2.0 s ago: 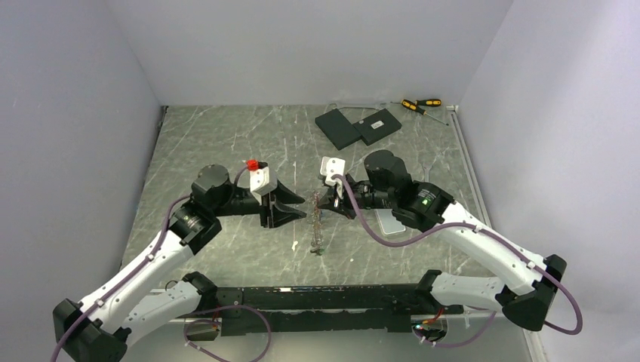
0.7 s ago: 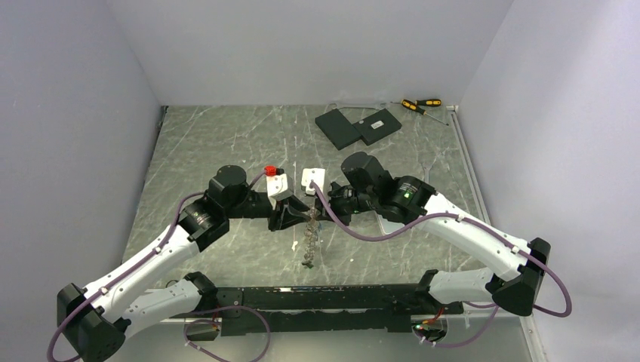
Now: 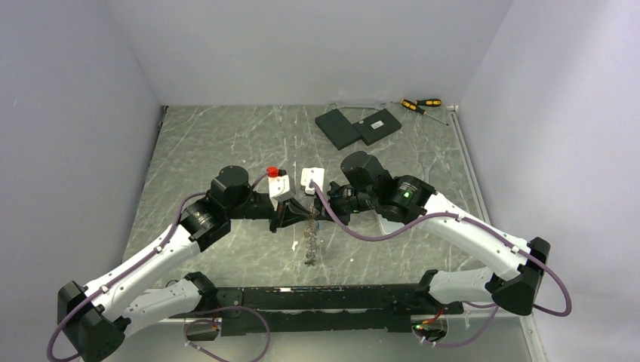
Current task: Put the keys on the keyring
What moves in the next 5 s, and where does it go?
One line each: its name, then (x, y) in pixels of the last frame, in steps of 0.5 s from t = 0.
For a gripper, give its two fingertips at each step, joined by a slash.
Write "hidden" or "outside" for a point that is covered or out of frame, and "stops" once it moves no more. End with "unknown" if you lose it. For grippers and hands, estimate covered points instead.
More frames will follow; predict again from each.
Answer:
large metal keyring with keys: (312, 234) (309, 230) (311, 237) (309, 230) (308, 232) (306, 234) (304, 232) (302, 229) (300, 224) (300, 221) (302, 229)
robot's left gripper: (311, 215)/(311, 216) (310, 216)/(310, 216) (308, 215)/(308, 215) (307, 215)/(307, 215) (308, 215)/(308, 215) (306, 216)/(306, 216) (305, 214)/(305, 214) (302, 211)/(302, 211) (300, 209)/(300, 209) stops
robot's right gripper: (314, 217)/(314, 217) (311, 217)/(312, 214) (310, 219)/(311, 211) (311, 219)/(312, 212) (312, 215)/(312, 215) (311, 216)/(311, 216) (310, 215)/(310, 215) (308, 214)/(308, 214) (307, 215)/(307, 214) (311, 222)/(314, 210) (311, 218)/(313, 204)

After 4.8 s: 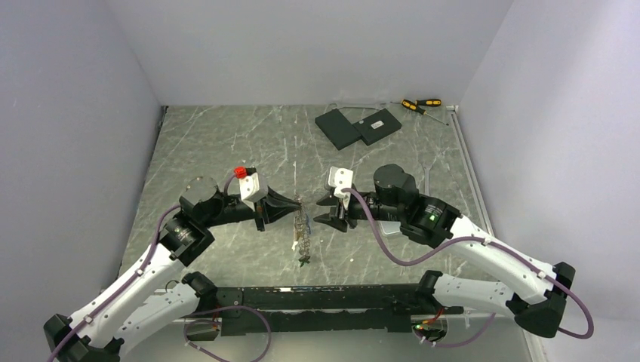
robot's left gripper: (300, 205)/(300, 205) (301, 206)/(301, 206) (300, 206)/(300, 206) (300, 206)/(300, 206) (301, 207)/(301, 207) (302, 207)/(303, 211) (302, 204)/(303, 217) (305, 208)/(306, 222) (307, 210)/(307, 221) (308, 213)/(309, 219) (309, 217)/(309, 217)
robot's right gripper: (314, 218)/(316, 203) (305, 216)/(307, 203) (302, 212)/(302, 206) (301, 209)/(301, 209) (302, 209)/(302, 208) (306, 211)/(306, 211) (310, 215)/(310, 214) (313, 213)/(313, 213) (313, 217)/(313, 217) (312, 218)/(312, 218) (310, 222)/(310, 213)

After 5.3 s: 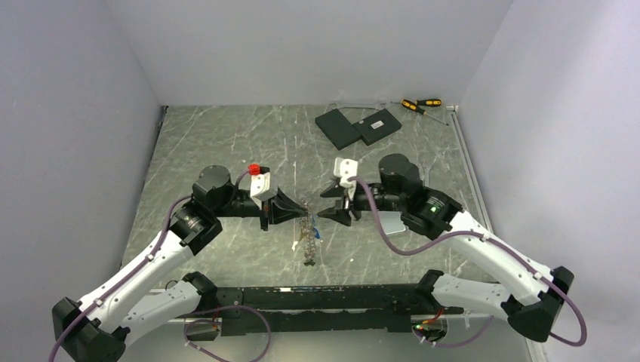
robot's right gripper: (317, 213)/(320, 196) (314, 212)/(314, 198) (309, 214)/(309, 203) (307, 213)/(306, 207) (306, 210)/(306, 210) (310, 215)/(310, 215) (316, 212)/(316, 212) (312, 219)/(312, 219) (312, 218)/(312, 218) (312, 218)/(312, 218) (313, 222)/(313, 205)

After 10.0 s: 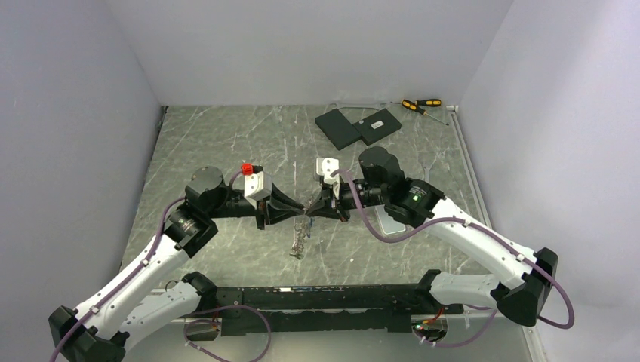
large metal keyring with keys: (303, 228) (315, 231) (311, 230) (308, 236) (307, 236) (306, 234) (305, 237) (307, 238) (301, 230) (295, 222) (289, 215)
robot's left gripper: (303, 207)/(303, 211) (303, 200)/(305, 218) (306, 204)/(307, 219) (308, 208)/(309, 218) (311, 216)/(311, 218) (308, 215)/(308, 215) (307, 214)/(307, 214) (307, 214)/(307, 214) (304, 207)/(304, 207) (301, 200)/(301, 200) (297, 193)/(297, 193)
robot's right gripper: (307, 212)/(307, 212) (317, 212)/(317, 211) (317, 217)/(317, 217) (314, 220)/(314, 219) (312, 220)/(312, 220) (312, 226)/(313, 208) (312, 220)/(313, 209) (310, 218)/(310, 218) (307, 213)/(307, 213) (303, 207)/(303, 207) (295, 203)/(295, 203)

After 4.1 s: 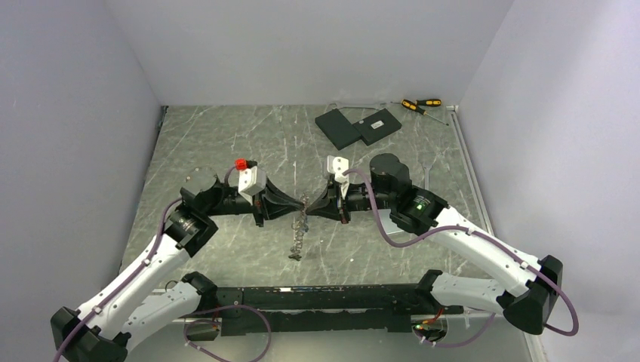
large metal keyring with keys: (299, 227) (293, 220) (288, 213) (287, 210) (291, 212) (293, 213) (294, 214) (292, 216) (293, 215) (294, 216) (298, 219)
robot's left gripper: (303, 206)/(303, 206) (300, 199)/(300, 199) (296, 191)/(296, 191) (291, 184)/(291, 184) (290, 183)/(290, 183) (293, 186)/(293, 186) (294, 189)/(294, 189) (294, 189)/(294, 189) (294, 190)/(294, 190) (295, 191)/(295, 191) (294, 195)/(294, 195)
robot's right gripper: (306, 211)/(306, 211) (302, 206)/(302, 206) (294, 202)/(294, 202) (292, 205)/(295, 193) (301, 203)/(304, 189) (301, 197)/(304, 187) (297, 200)/(298, 193) stops

